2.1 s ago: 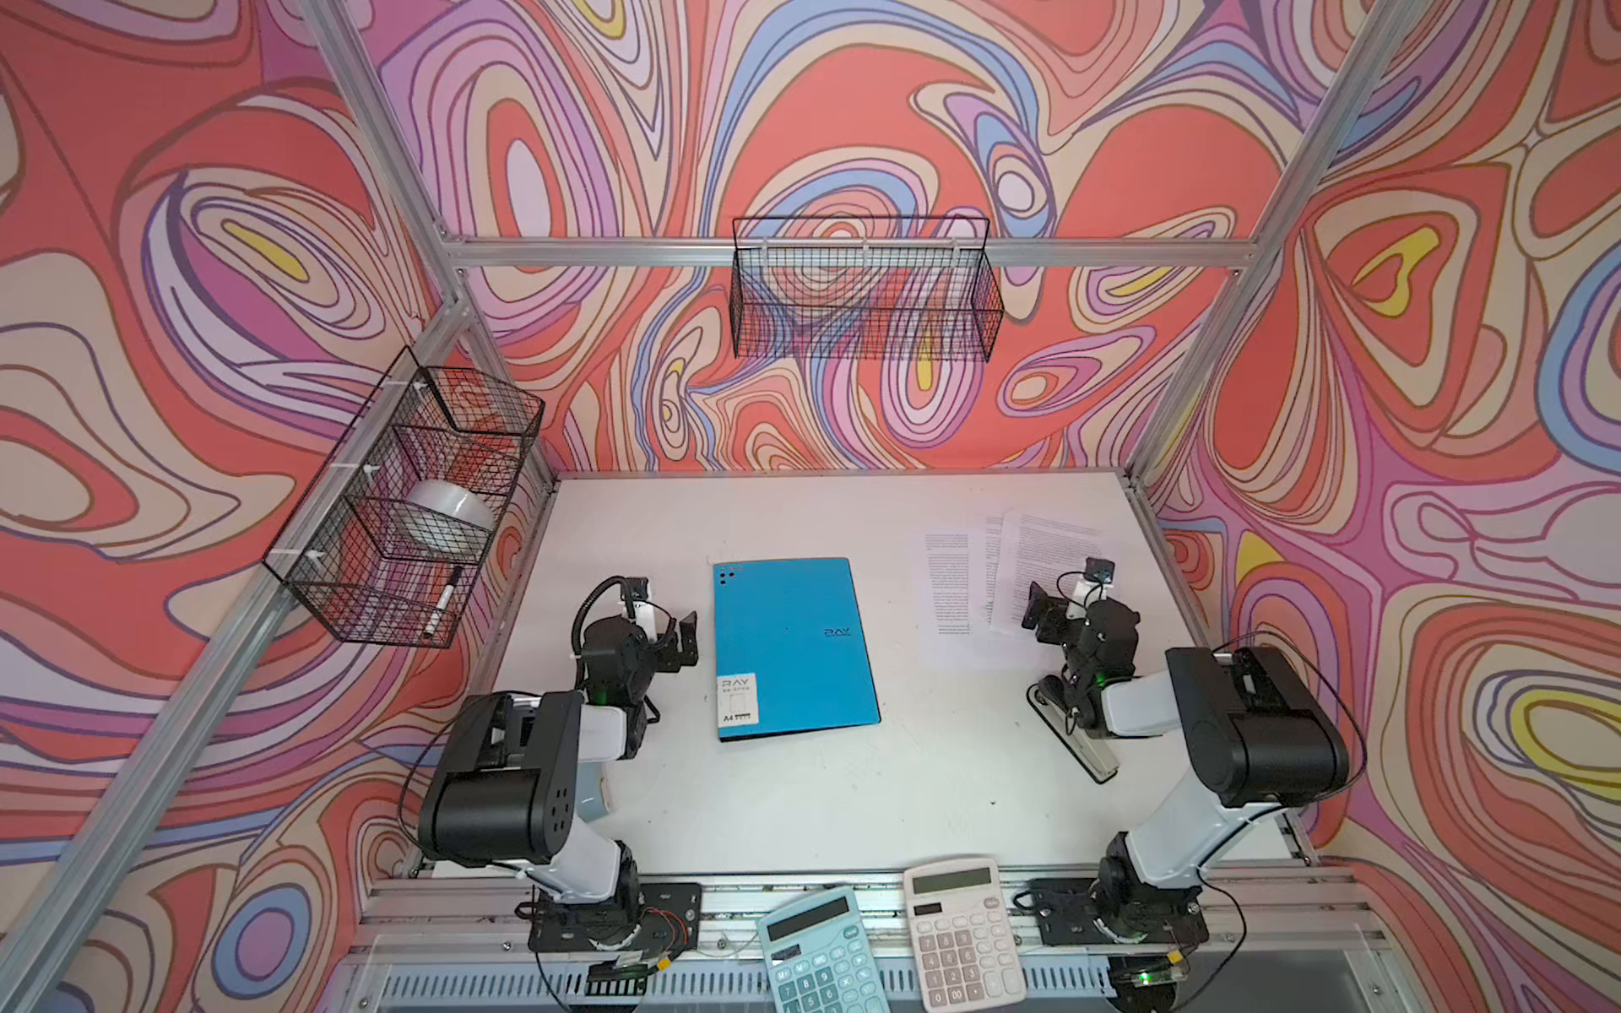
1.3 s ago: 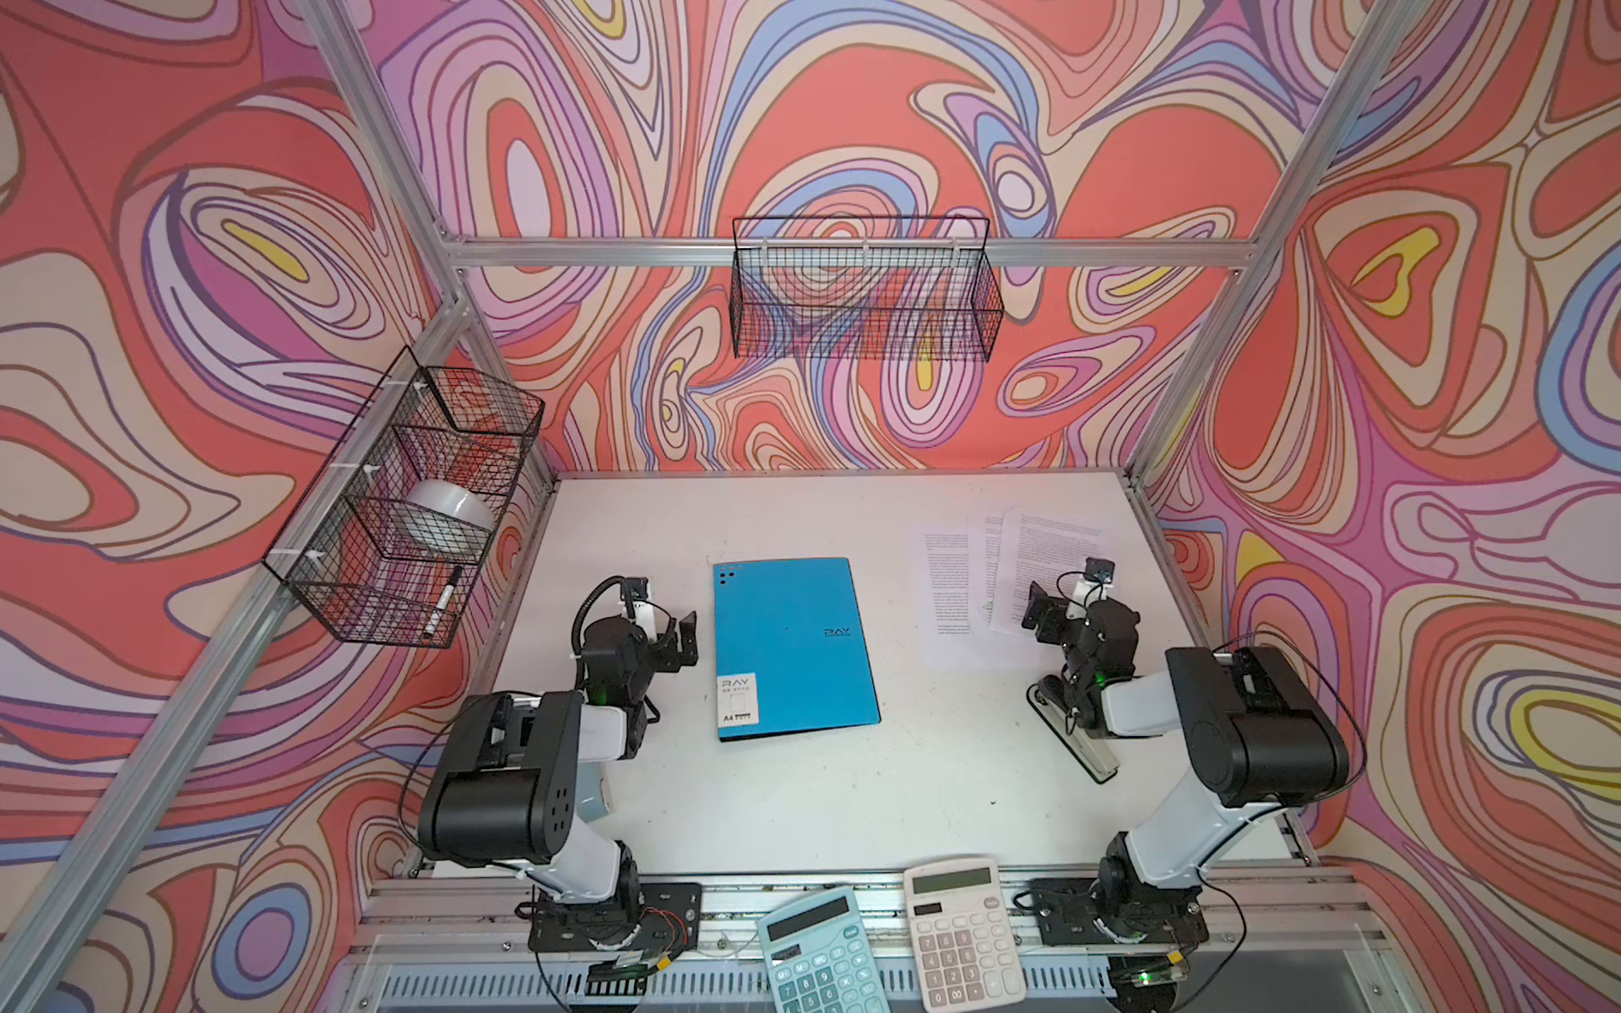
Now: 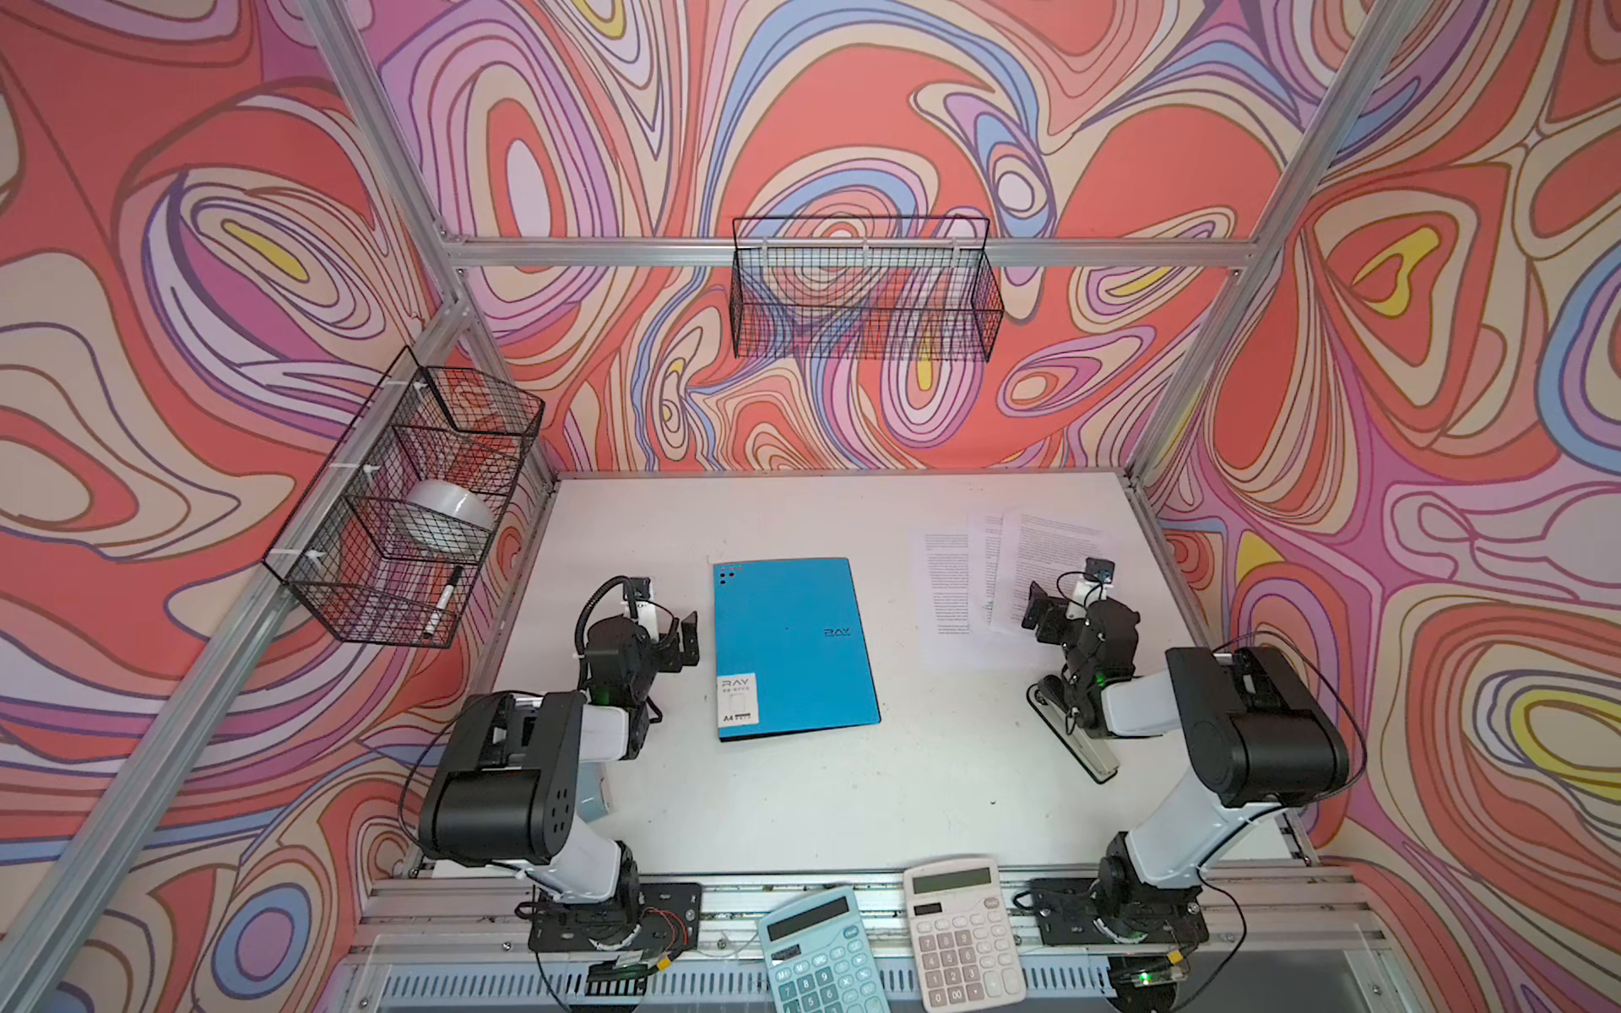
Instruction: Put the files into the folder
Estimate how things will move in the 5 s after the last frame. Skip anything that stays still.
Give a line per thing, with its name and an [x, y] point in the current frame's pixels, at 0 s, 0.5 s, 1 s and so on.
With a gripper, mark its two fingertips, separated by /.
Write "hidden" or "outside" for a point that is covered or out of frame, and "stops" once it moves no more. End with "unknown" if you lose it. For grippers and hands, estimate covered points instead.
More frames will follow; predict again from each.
robot's left gripper: [634, 614]/[693, 616] [636, 584]/[698, 592] [643, 524]/[706, 556] [713, 637]/[739, 702] [738, 684]/[751, 752] [759, 672]/[770, 734] [763, 655]/[779, 712] [759, 646]/[778, 700] [758, 665]/[767, 723] [758, 653]/[767, 705] [757, 647]/[767, 696]
robot's right gripper: [1033, 586]/[1090, 594] [1048, 564]/[1107, 576] [1060, 517]/[1117, 543] [1000, 582]/[1051, 604] [971, 622]/[1011, 647] [965, 631]/[1002, 657] [951, 637]/[985, 663] [910, 664]/[943, 686] [898, 665]/[931, 685] [890, 659]/[922, 679] [878, 660]/[910, 679]

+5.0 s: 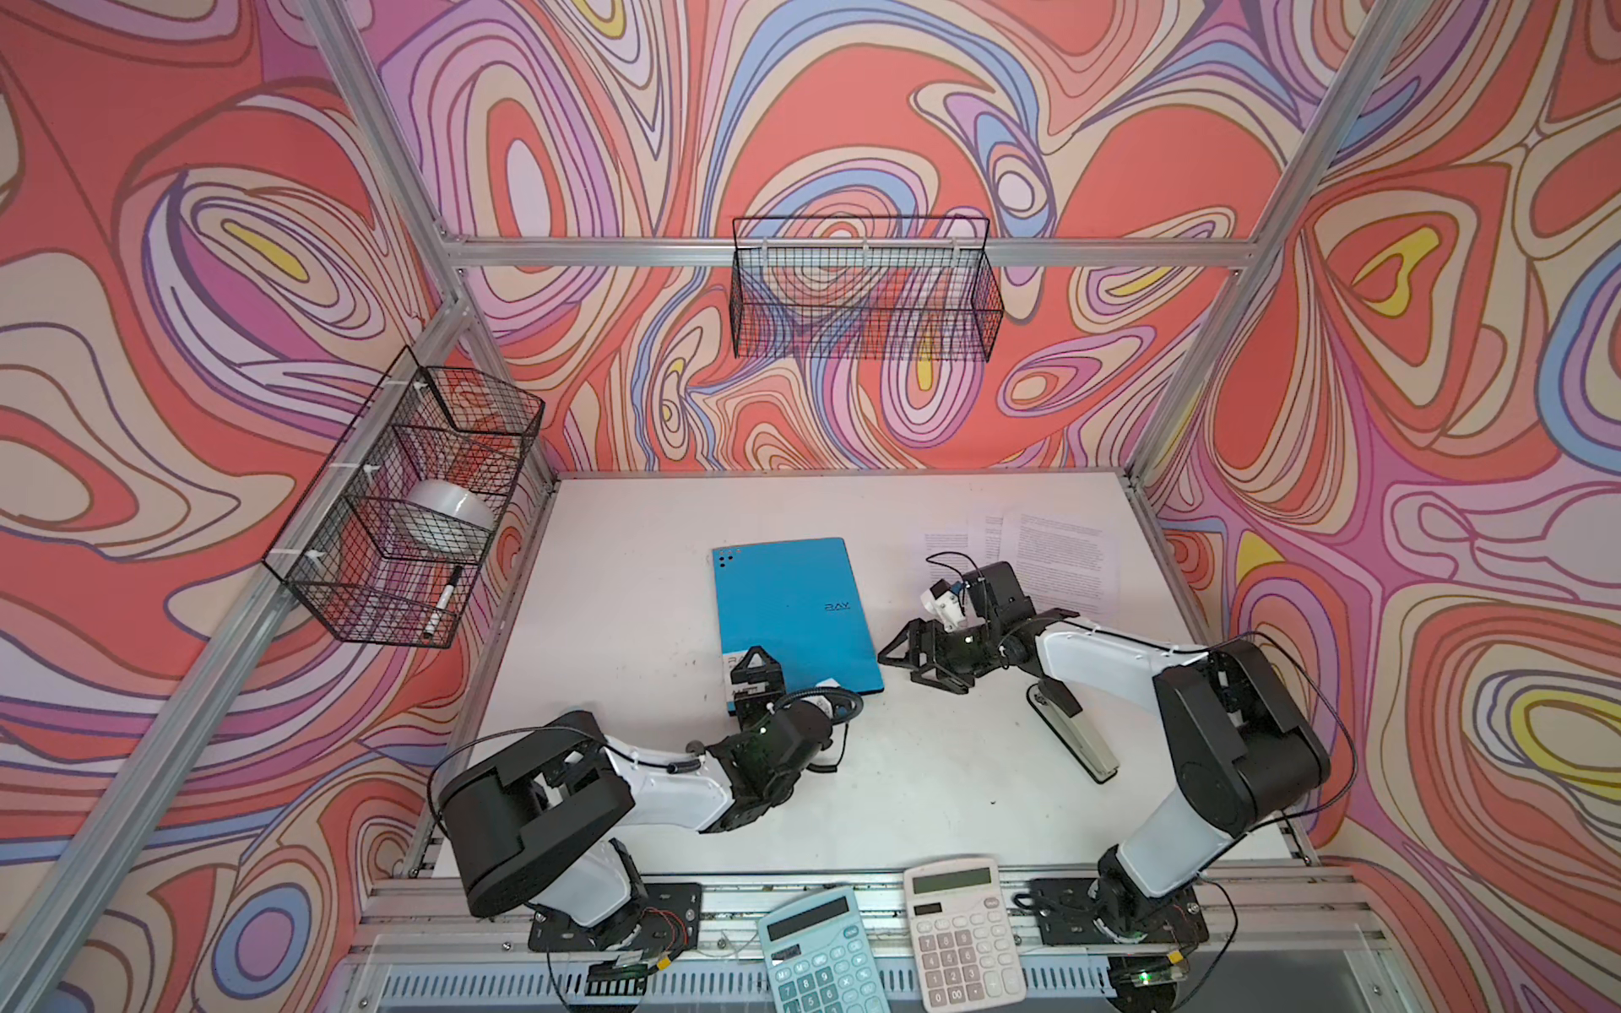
robot's left gripper: [757, 647]/[767, 696] [755, 646]/[766, 694] [755, 646]/[766, 694] [754, 646]/[767, 694] [751, 649]/[764, 699] [738, 650]/[760, 708] [695, 558]/[752, 600] [698, 524]/[764, 542] [687, 530]/[752, 529] [687, 536]/[751, 533] [669, 550]/[716, 546]
robot's right gripper: [879, 659]/[910, 677] [867, 658]/[897, 676] [857, 663]/[887, 680] [848, 661]/[877, 678] [842, 653]/[867, 670] [839, 646]/[861, 664] [833, 636]/[853, 655] [791, 600]/[812, 612] [740, 605]/[761, 613] [703, 612]/[723, 618] [692, 620]/[711, 627]

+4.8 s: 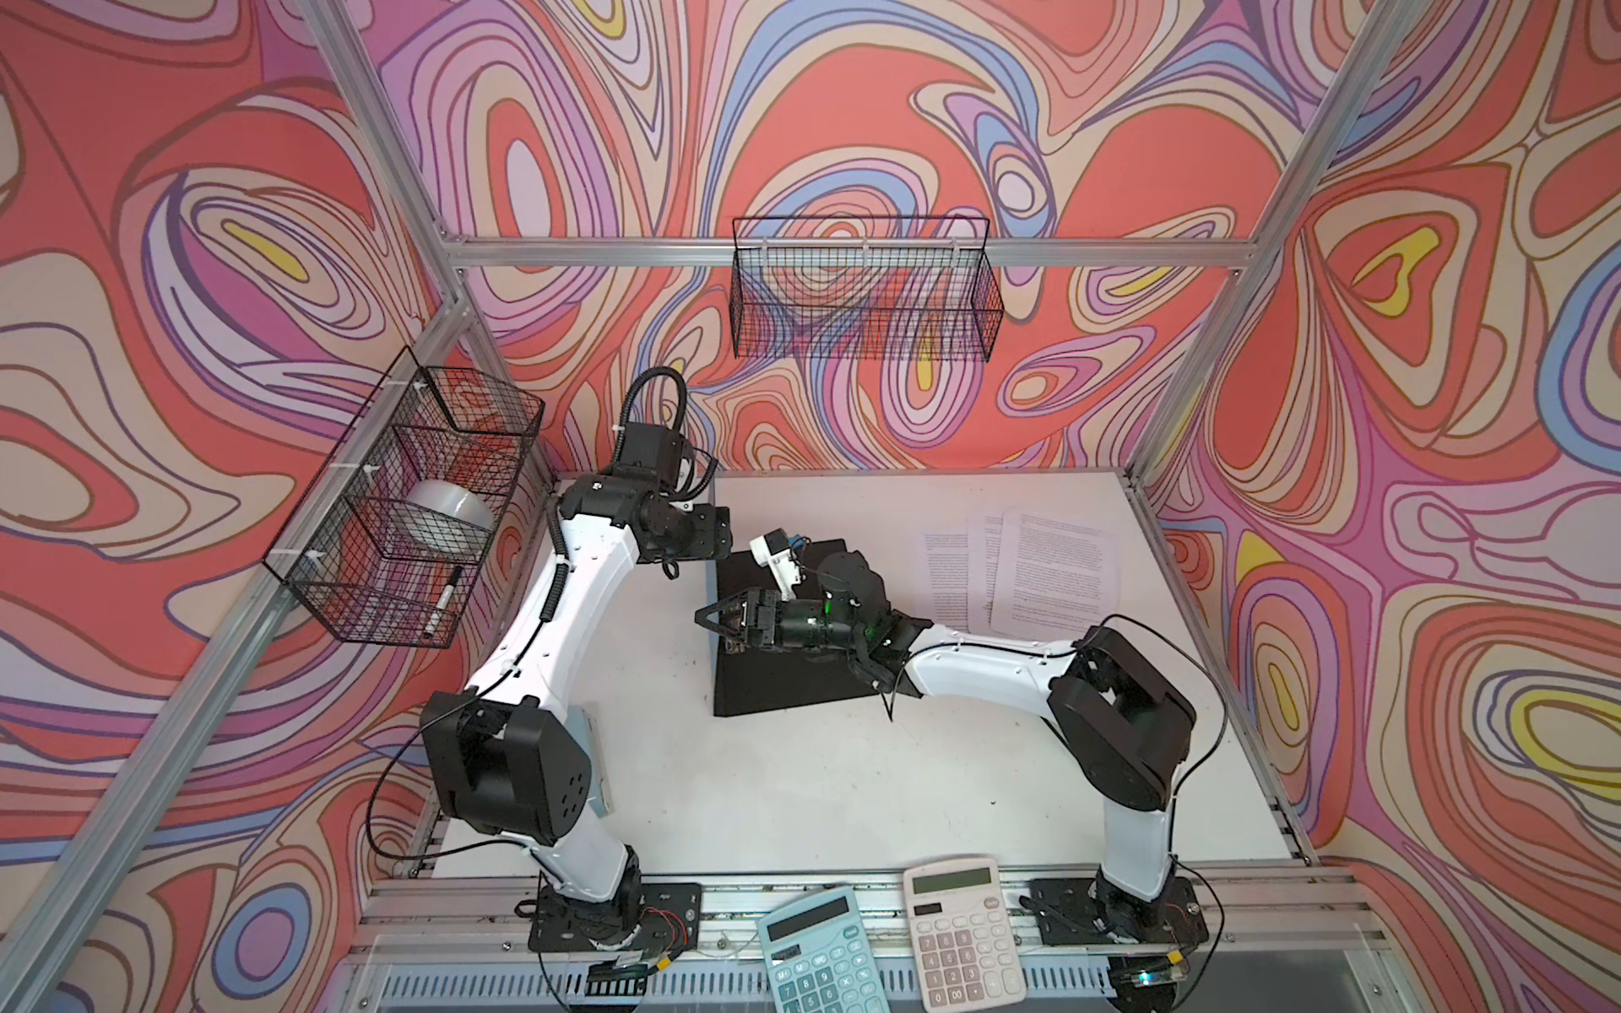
robot's left gripper: [674, 546]/[729, 541] [671, 553]/[707, 550] [675, 555]/[689, 554] [683, 549]/[685, 549] [688, 546]/[690, 546] [698, 545]/[700, 544] [677, 556]/[683, 554] [640, 576]/[671, 569] [628, 595]/[662, 586] [655, 588]/[664, 585] [670, 580]/[671, 579]
robot's right gripper: [695, 616]/[715, 622] [691, 623]/[710, 629] [701, 626]/[724, 630] [778, 654]/[817, 656] [828, 658]/[871, 662] [852, 652]/[894, 659] [855, 658]/[898, 661] [842, 662]/[885, 663] [833, 661]/[874, 661] [793, 645]/[825, 648] [777, 646]/[795, 649]

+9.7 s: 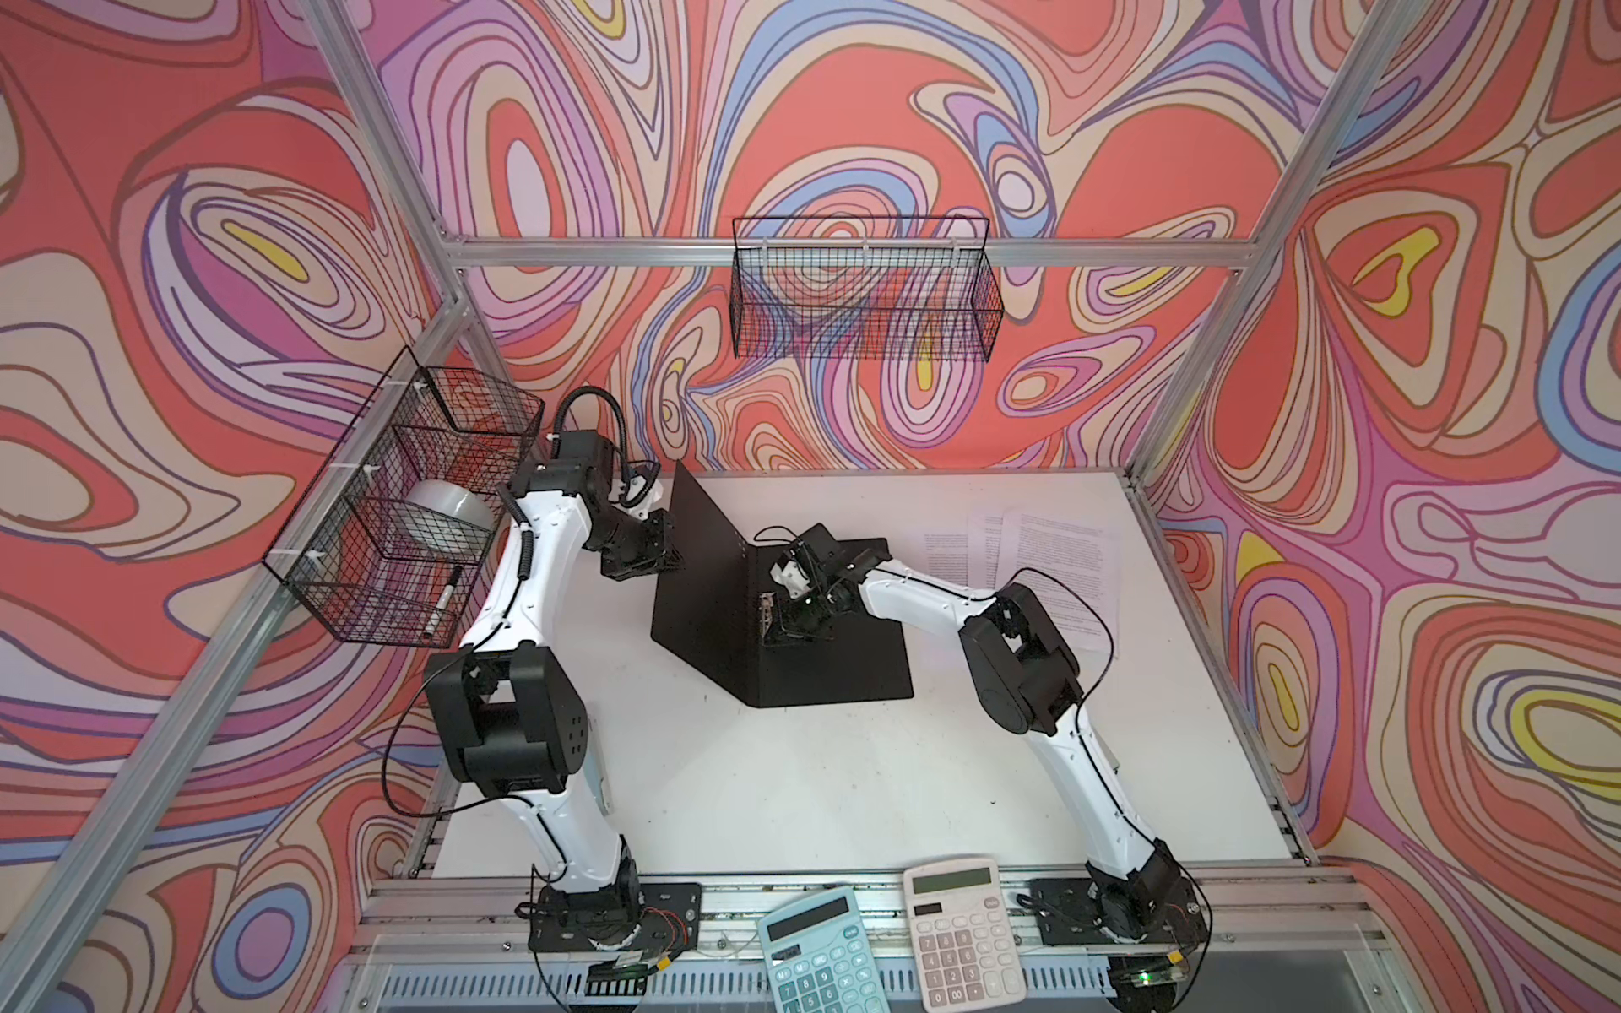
robot's right gripper: [768, 641]/[769, 641] [770, 641]/[771, 641] [771, 640]/[772, 640] [770, 633]/[771, 633] [763, 615]/[768, 615] [759, 605]/[774, 605] [778, 608]/[787, 608] [764, 639]/[772, 640] [756, 602]/[763, 603] [762, 585]/[771, 586] [777, 575]/[788, 577]

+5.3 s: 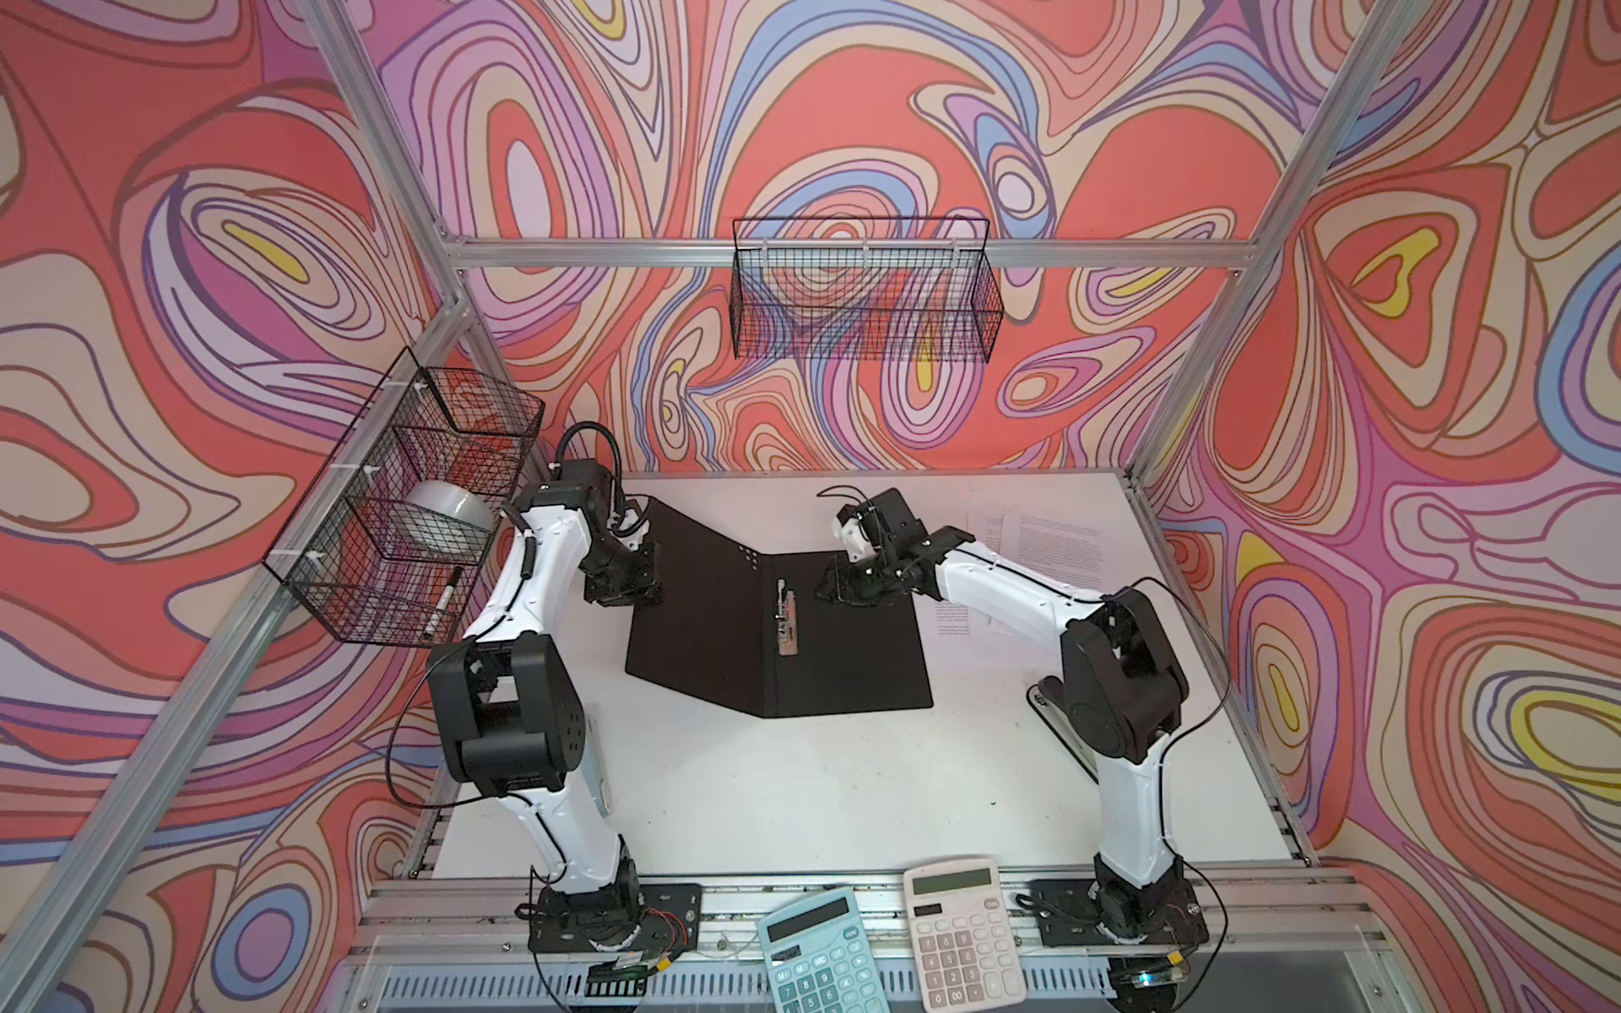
robot's left gripper: [651, 601]/[663, 598] [623, 609]/[651, 603] [609, 611]/[646, 604] [595, 588]/[640, 581] [632, 545]/[683, 550] [692, 590]/[741, 609] [731, 600]/[775, 616] stops
robot's right gripper: [815, 595]/[828, 596] [848, 649]/[863, 650] [855, 651]/[871, 652] [862, 644]/[879, 645] [924, 602]/[953, 603] [1046, 601]/[1083, 615] [1101, 612]/[1134, 634] [1102, 611]/[1132, 632] [1091, 605]/[1118, 624] [1095, 610]/[1114, 622] [1100, 614]/[1102, 616]

